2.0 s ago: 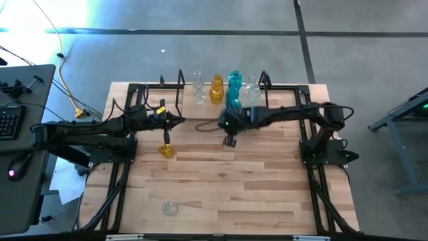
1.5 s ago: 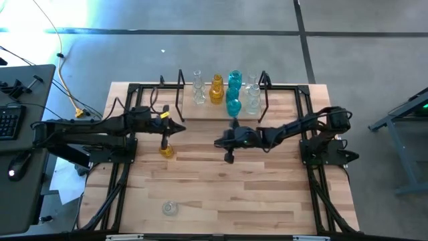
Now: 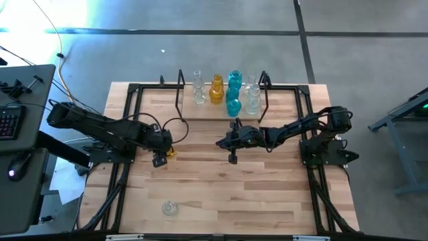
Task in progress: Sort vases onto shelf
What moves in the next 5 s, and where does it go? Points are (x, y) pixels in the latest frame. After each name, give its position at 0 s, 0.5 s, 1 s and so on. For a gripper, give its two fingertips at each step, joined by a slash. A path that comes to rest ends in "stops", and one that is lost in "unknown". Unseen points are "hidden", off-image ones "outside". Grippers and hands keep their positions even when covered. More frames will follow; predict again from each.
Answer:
small amber glass vase: (167, 151) (179, 141) (191, 132) (204, 122) (214, 113) (216, 109) stops
robot's left gripper: (163, 143)/(166, 153) (164, 145)/(166, 152) (175, 137)/(177, 143) (201, 114)/(202, 120) (212, 106)/(213, 112) (213, 102)/(214, 108) (213, 101)/(215, 108) (216, 99)/(217, 106) (213, 99)/(214, 104) (208, 109)/(208, 110) (211, 108)/(211, 109)
robot's right gripper: (216, 144)/(216, 144) (216, 144)/(216, 144) (218, 144)/(218, 144) (229, 143)/(229, 143) stops

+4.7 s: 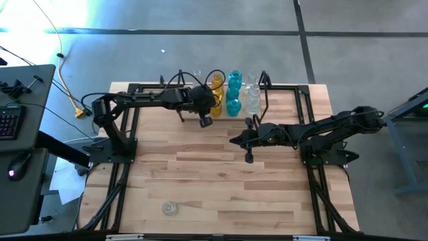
clear glass vase: (170, 208) (170, 208) (170, 208) (170, 208) (170, 208) (170, 208) (170, 208) (180, 196) (191, 166) (198, 120) (198, 105)
robot's left gripper: (210, 108)/(210, 109) (212, 107)/(212, 108) (213, 113)/(213, 114) (180, 153)/(180, 154) (156, 186)/(158, 192) (165, 196)/(167, 204) (166, 198)/(168, 206) (168, 199)/(168, 204) (183, 169)/(183, 169) (193, 120)/(193, 120) (195, 112)/(195, 112)

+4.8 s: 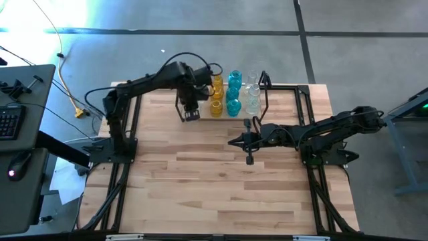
clear glass vase: (198, 104) (199, 106) (199, 116) (200, 123) (201, 129) (202, 133) stops
robot's left gripper: (193, 111)/(193, 111) (198, 112)/(198, 112) (197, 119)/(197, 119) (203, 141)/(203, 141) (201, 140)/(201, 140) (201, 141)/(201, 141) (201, 137)/(201, 138) (200, 138)/(200, 138) (206, 149)/(206, 149) (196, 149)/(196, 149) (190, 146)/(190, 146)
robot's right gripper: (228, 143)/(228, 143) (228, 143)/(228, 143) (228, 143)/(228, 143) (228, 144)/(228, 144) (228, 144)/(228, 144) (228, 144)/(228, 144) (228, 144)/(228, 144) (228, 144)/(228, 144) (228, 144)/(228, 144) (217, 143)/(217, 142) (207, 151)/(209, 142)

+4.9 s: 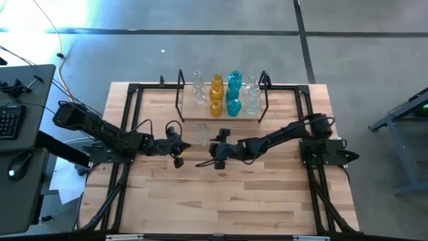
clear glass vase: (203, 135) (203, 135) (205, 134) (210, 133) (213, 131) (212, 129) (212, 129) stops
robot's right gripper: (209, 150)/(210, 141) (205, 149)/(204, 142) (205, 147)/(204, 140) (206, 148)/(211, 142) (211, 138)/(217, 134) (216, 140)/(222, 136) (212, 139)/(216, 131) (211, 138)/(213, 131) (210, 138)/(213, 130) (214, 144)/(215, 137) (219, 143)/(219, 142)

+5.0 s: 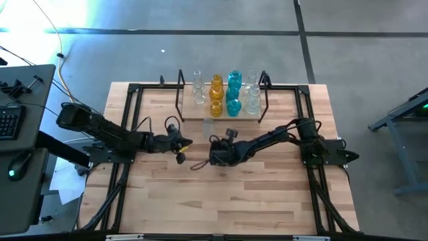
clear glass vase: (209, 129) (209, 129) (209, 129) (204, 133) (200, 137) (197, 141) (194, 144) (193, 145) (193, 145) (197, 145) (198, 145)
robot's left gripper: (192, 142)/(192, 142) (197, 133)/(197, 133) (202, 131)/(202, 131) (203, 132)/(203, 132) (202, 135)/(202, 135) (189, 141)/(189, 141) (182, 137)/(184, 142) (184, 138)/(186, 142) (185, 139)/(186, 142) (188, 140)/(189, 142) (189, 143)/(189, 143)
robot's right gripper: (219, 143)/(219, 142) (216, 132)/(216, 132) (212, 132)/(212, 132) (211, 136)/(211, 136) (211, 135)/(211, 135) (210, 140)/(210, 139) (209, 143)/(211, 138) (209, 144)/(211, 138) (209, 144)/(211, 138) (208, 145)/(210, 139) (208, 141)/(210, 137)

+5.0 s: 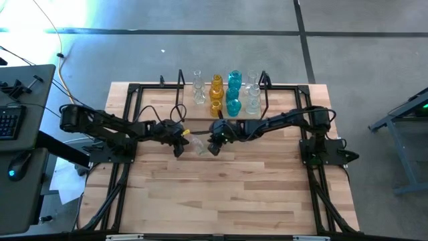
clear glass vase: (198, 145) (198, 145) (198, 146) (198, 147) (199, 148) (203, 151) (209, 154) (214, 155) (219, 156) (222, 158) (225, 159)
robot's left gripper: (189, 143)/(189, 143) (191, 142)/(191, 142) (191, 143)/(191, 143) (191, 145)/(191, 145) (188, 136)/(188, 136) (196, 149)/(196, 149) (192, 157)/(192, 157) (185, 155)/(185, 155) stops
robot's right gripper: (208, 141)/(210, 137) (202, 141)/(205, 137) (200, 136)/(205, 130) (198, 140)/(203, 134) (198, 141)/(203, 134) (200, 144)/(205, 137) (199, 149)/(204, 142) (198, 151)/(204, 143) (205, 152)/(210, 146) (207, 152)/(208, 150) (211, 154)/(215, 148)

